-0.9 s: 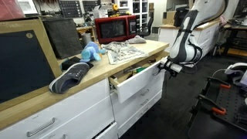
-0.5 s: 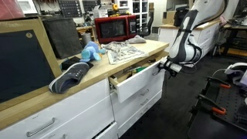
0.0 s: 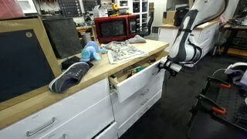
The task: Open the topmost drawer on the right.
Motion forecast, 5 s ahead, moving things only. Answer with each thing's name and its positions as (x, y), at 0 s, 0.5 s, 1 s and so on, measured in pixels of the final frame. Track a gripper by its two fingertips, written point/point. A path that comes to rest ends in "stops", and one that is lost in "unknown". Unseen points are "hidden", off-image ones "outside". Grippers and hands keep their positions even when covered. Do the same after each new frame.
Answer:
gripper: (169, 78)/(159, 72) (165, 74)/(156, 68) (164, 73)/(155, 67) (164, 73)/(155, 67) (166, 75)/(156, 69) (165, 72)/(156, 66) (166, 67)/(158, 60) (165, 64)/(157, 57) (163, 64)/(157, 56) (164, 66)/(157, 59) (165, 68)/(158, 62)

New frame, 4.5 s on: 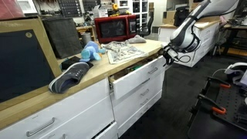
white drawer with metal handle: (137, 75) (141, 76) (144, 78) (148, 79) (150, 80) stops
gripper: (164, 66)/(157, 59) (165, 68)/(157, 61) (172, 71)/(162, 65) (183, 73)/(170, 69) (186, 69)/(174, 66) (191, 65)/(179, 63) (192, 59)/(180, 57) (194, 57)/(182, 55) (197, 46)/(186, 43) stops

